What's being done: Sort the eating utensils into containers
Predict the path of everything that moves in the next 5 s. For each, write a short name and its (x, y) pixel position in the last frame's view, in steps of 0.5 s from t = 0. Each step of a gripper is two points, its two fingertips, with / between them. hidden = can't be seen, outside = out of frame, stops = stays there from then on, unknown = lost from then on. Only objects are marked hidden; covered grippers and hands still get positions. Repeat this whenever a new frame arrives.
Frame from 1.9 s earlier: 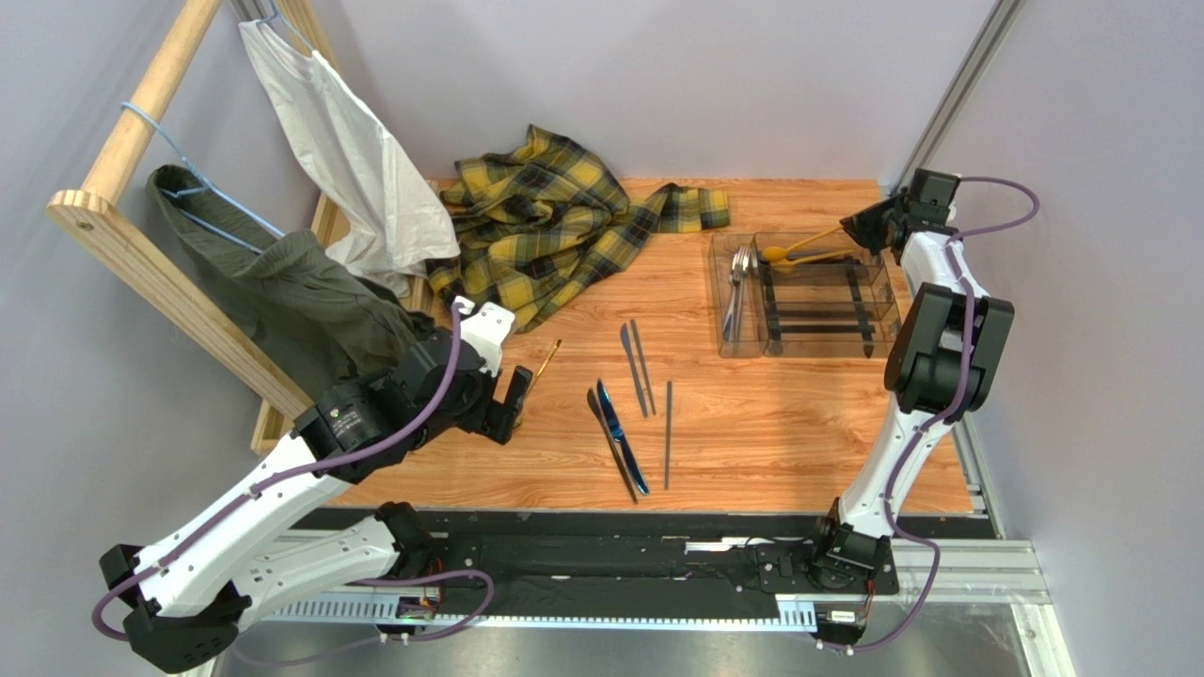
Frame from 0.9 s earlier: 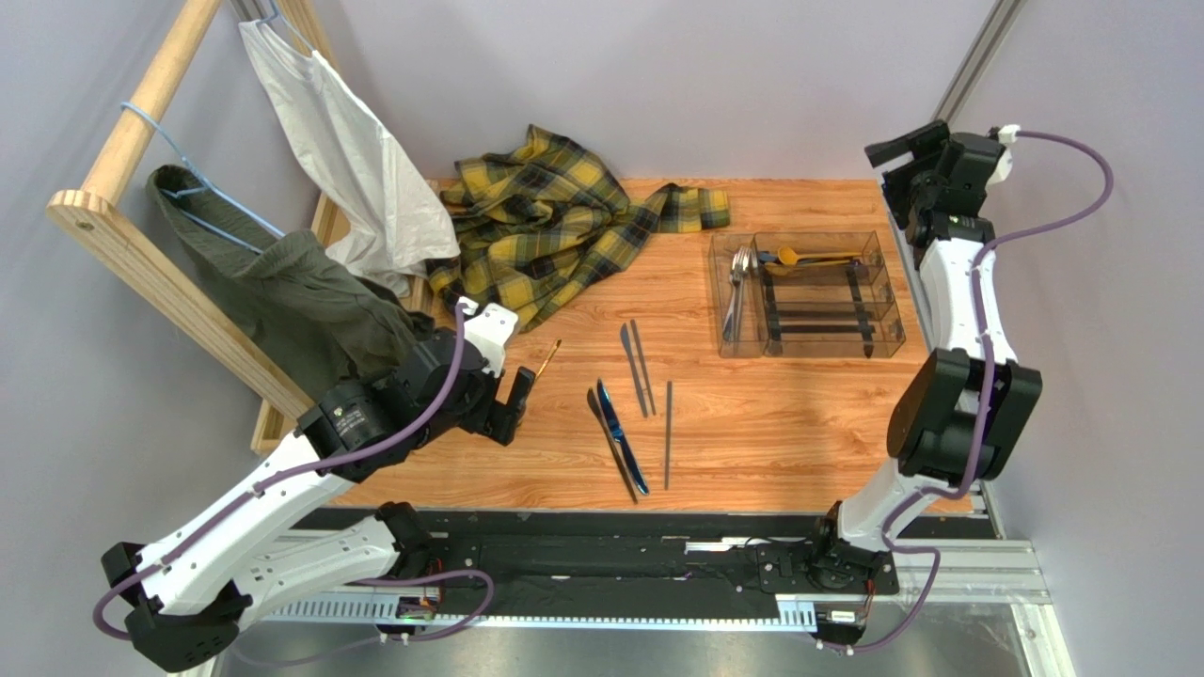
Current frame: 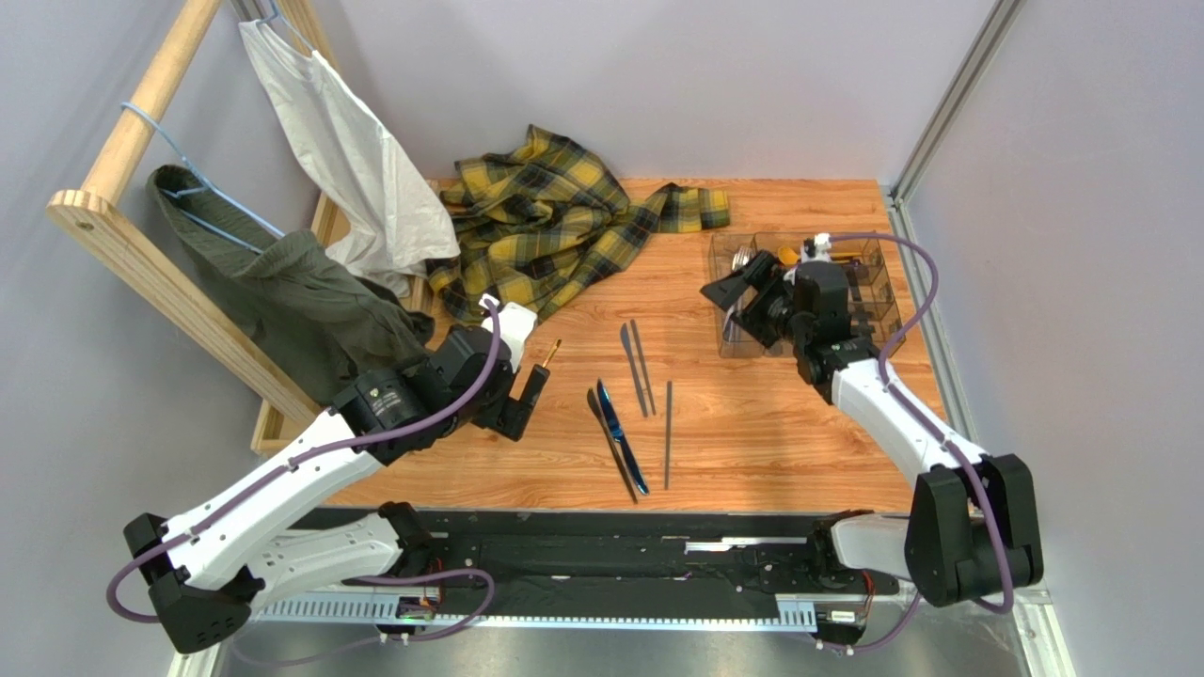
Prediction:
gold metal spoon: (529, 389) (529, 389) (529, 389) (529, 389) (529, 389) (534, 390) (547, 398) (566, 414) (606, 422) (637, 442) (646, 447)
robot's left gripper: (475, 380)/(526, 407) (473, 380)/(524, 406) (516, 379)/(563, 404) (518, 376)/(547, 384) (521, 388)/(545, 394) (538, 388)/(538, 388) (545, 409)/(545, 409) (569, 418)/(569, 418) (612, 422)/(612, 422) (642, 440)/(642, 440) (651, 448)/(651, 448)
robot's right gripper: (707, 287)/(733, 312) (706, 335)/(733, 351) (710, 378)/(737, 393) (708, 392)/(735, 406) (707, 399)/(734, 413) (709, 408)/(737, 423) (709, 411)/(738, 427) (707, 410)/(734, 427) (700, 400)/(722, 417) (695, 397)/(711, 412) (684, 402)/(695, 412)

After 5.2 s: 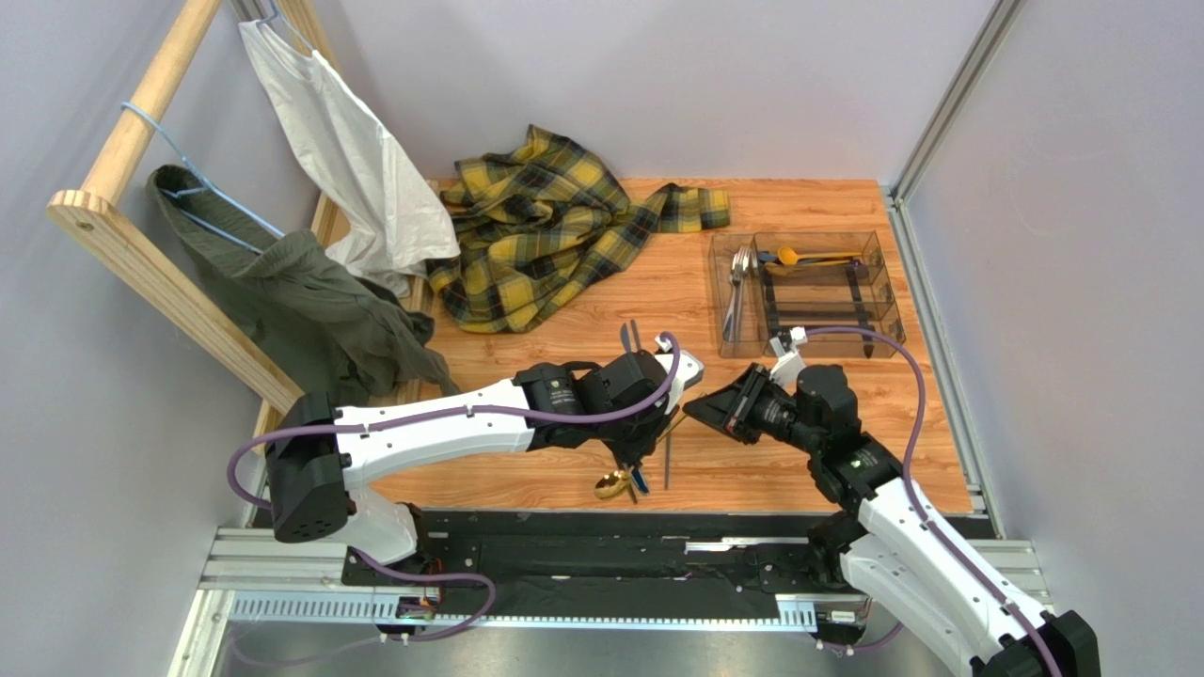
gold metal spoon: (649, 449) (652, 451) (654, 453) (656, 453) (655, 428) (658, 346) (702, 261) (763, 219) (789, 225) (808, 236) (818, 247)
robot's left gripper: (652, 450)/(652, 450) (641, 439)/(652, 449) (608, 415)/(648, 448) (572, 393)/(618, 424) (518, 389)/(566, 413) (516, 418)/(559, 443) stops
robot's right gripper: (685, 407)/(685, 408) (689, 406)/(689, 406) (692, 409)/(692, 409) (693, 411)/(693, 411) (691, 388)/(691, 388) (687, 290)/(687, 290) (736, 229)/(736, 229) (815, 190)/(815, 190) (833, 192)/(833, 192) (855, 212)/(855, 212) (866, 228)/(866, 228)

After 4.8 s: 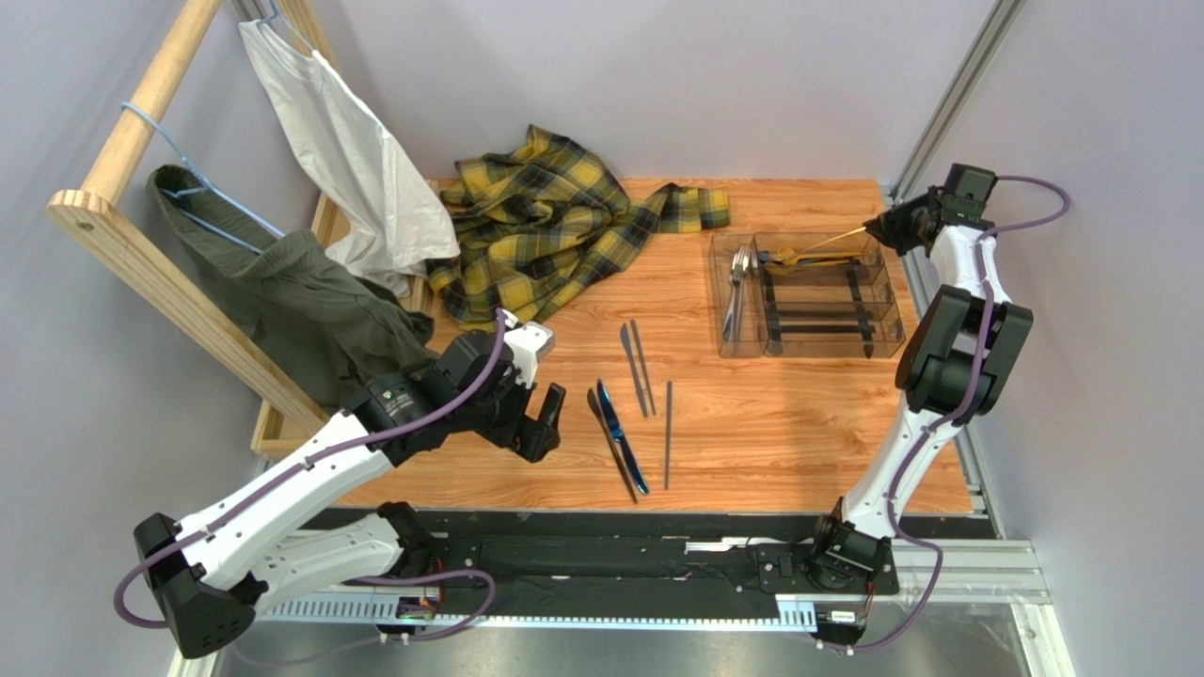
robot's left gripper: (513, 415)/(558, 441) (512, 417)/(557, 442) (512, 417)/(557, 442) (510, 415)/(556, 440) (504, 417)/(552, 440) (514, 420)/(562, 441) (550, 427)/(596, 439) (583, 433)/(617, 443) (597, 435)/(620, 442) (600, 436)/(611, 440) (601, 437)/(601, 437)
robot's right gripper: (869, 224)/(869, 224) (856, 228)/(861, 240) (860, 217)/(867, 244) (845, 208)/(849, 236) (822, 261)/(830, 285) (804, 326)/(819, 344) (791, 365)/(807, 382) (787, 374)/(803, 390) (785, 377)/(801, 392) (781, 383)/(797, 399) (780, 385)/(795, 400)

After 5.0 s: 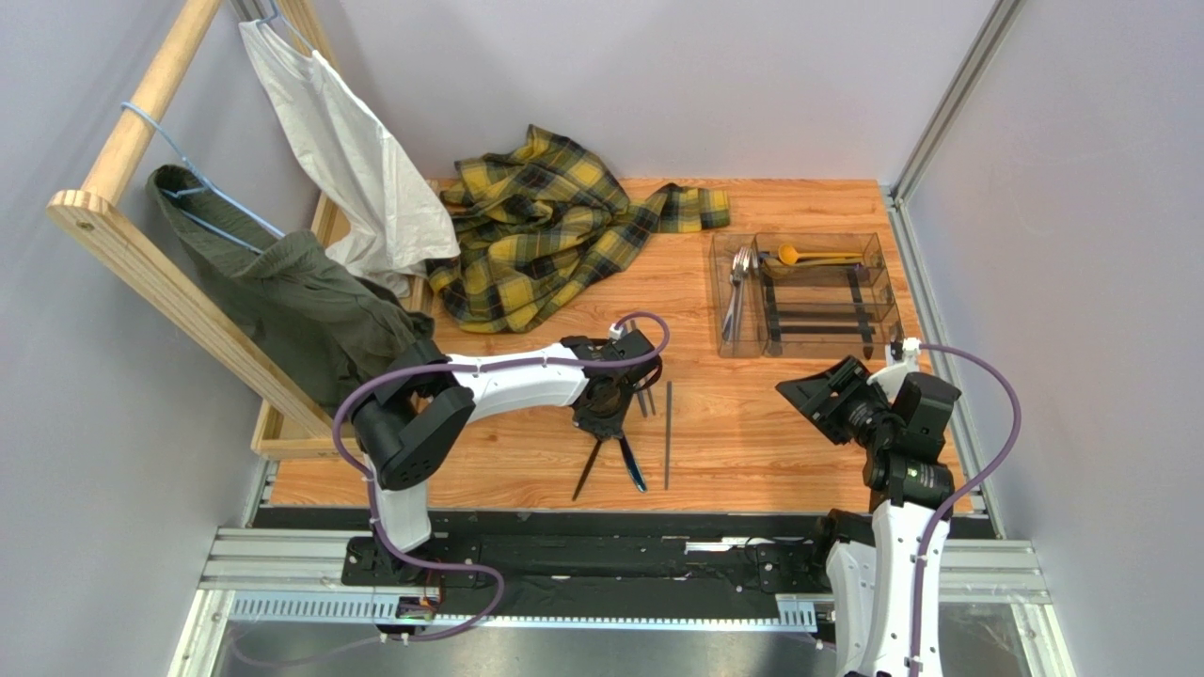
black knife: (596, 444) (568, 448) (557, 446) (597, 446) (613, 451) (623, 453) (631, 456) (652, 462) (662, 453) (694, 377) (760, 293)
robot's left gripper: (601, 437)/(601, 437) (573, 440)/(573, 440) (558, 430)/(558, 430) (606, 428)/(606, 428) (626, 433)/(626, 433) (638, 436)/(638, 436) (626, 423)/(642, 433) (597, 407)/(641, 432) (552, 396)/(595, 415) (527, 413)/(571, 436) (518, 419)/(561, 443)
robot's right gripper: (780, 385)/(795, 400) (767, 389)/(781, 403) (719, 392)/(734, 404) (669, 394)/(684, 405) (649, 390)/(666, 402) (644, 389)/(646, 390) (656, 386)/(656, 386) (674, 402)/(674, 402) (686, 405)/(686, 405) (708, 332)/(708, 332) (811, 235)/(811, 235)

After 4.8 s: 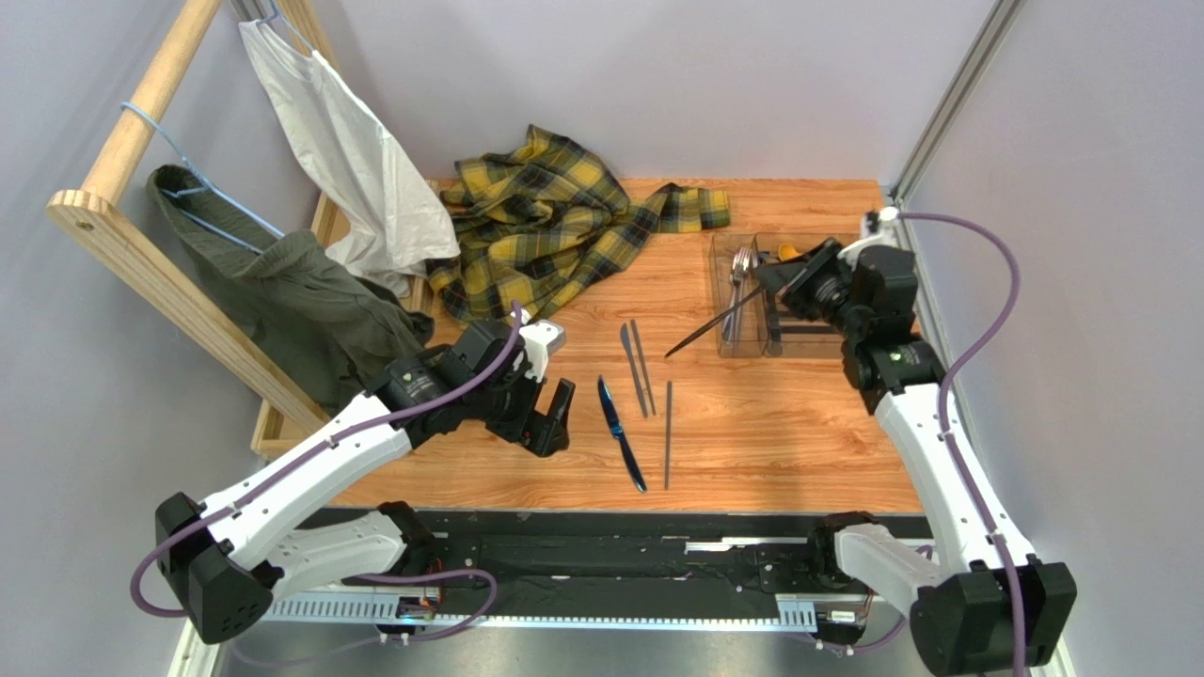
black knife: (719, 318) (812, 262) (822, 269) (826, 263) (826, 278) (826, 284) (821, 302) stops
robot's left gripper: (523, 419)/(566, 442) (518, 419)/(561, 443) (516, 417)/(559, 441) (516, 417)/(559, 440) (516, 417)/(559, 441) (516, 417)/(559, 441) (514, 415)/(558, 439) (512, 414)/(557, 437) (512, 415)/(557, 437) (514, 418)/(559, 440) (544, 409)/(590, 426)
robot's right gripper: (758, 269)/(758, 269) (857, 227)/(857, 227) (869, 242)/(869, 242) (874, 238)/(874, 238) (865, 255)/(865, 255) (852, 258)/(859, 274) (862, 242)/(874, 272) (825, 253)/(840, 280) (768, 303)/(789, 322) (751, 347)/(775, 362) (744, 378)/(767, 391)

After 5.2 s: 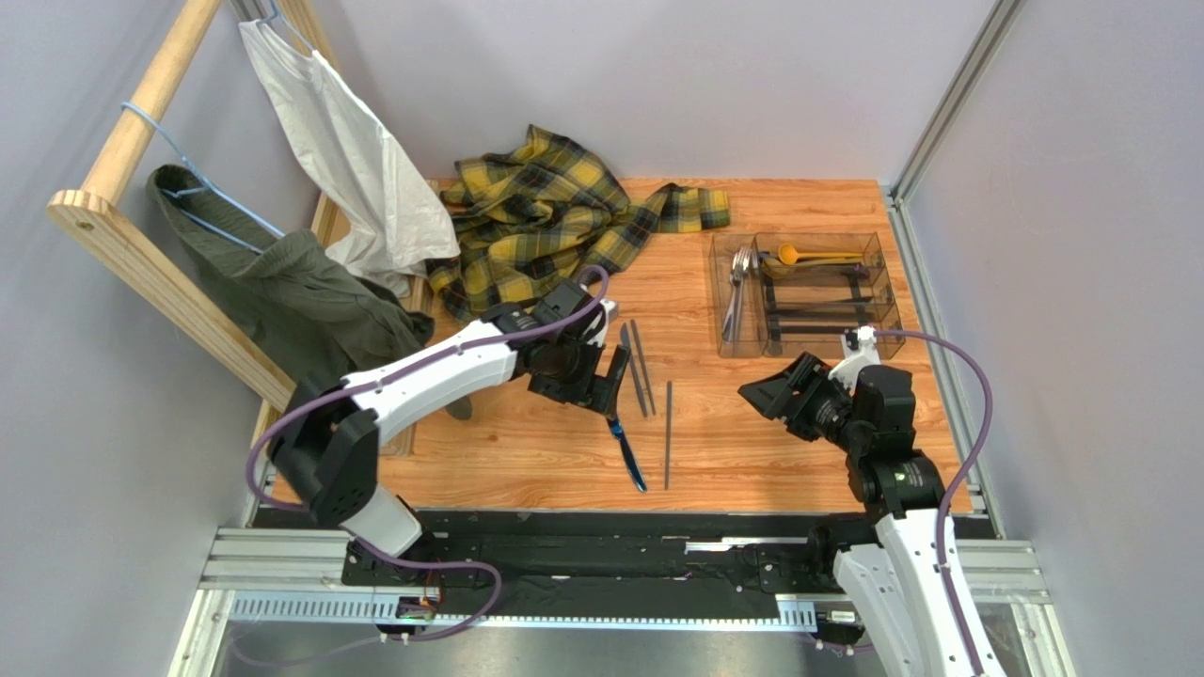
blue metallic knife: (621, 434) (621, 434) (616, 434) (593, 439) (590, 446) (589, 449) (585, 449) (583, 451) (609, 473) (650, 497) (651, 498)
grey knife: (634, 369) (634, 369) (634, 369) (634, 369) (634, 369) (634, 369) (634, 369) (634, 369) (631, 384) (629, 409) (632, 410)
robot's left gripper: (566, 400)/(612, 414) (576, 404)/(622, 414) (585, 394)/(616, 400) (601, 398)/(601, 398) (610, 402)/(610, 402) (585, 412)/(617, 420) (593, 417)/(601, 420) (599, 419)/(599, 419) (612, 416)/(612, 416) (615, 401)/(615, 401) (608, 433)/(637, 452)
robot's right gripper: (741, 389)/(764, 402) (738, 400)/(760, 412) (738, 408)/(760, 420) (739, 413)/(759, 425) (733, 424)/(752, 436) (730, 427)/(748, 440) (729, 428)/(746, 441) (727, 429)/(744, 441) (699, 441)/(715, 450) (664, 464)/(687, 469) (686, 443)/(707, 450)

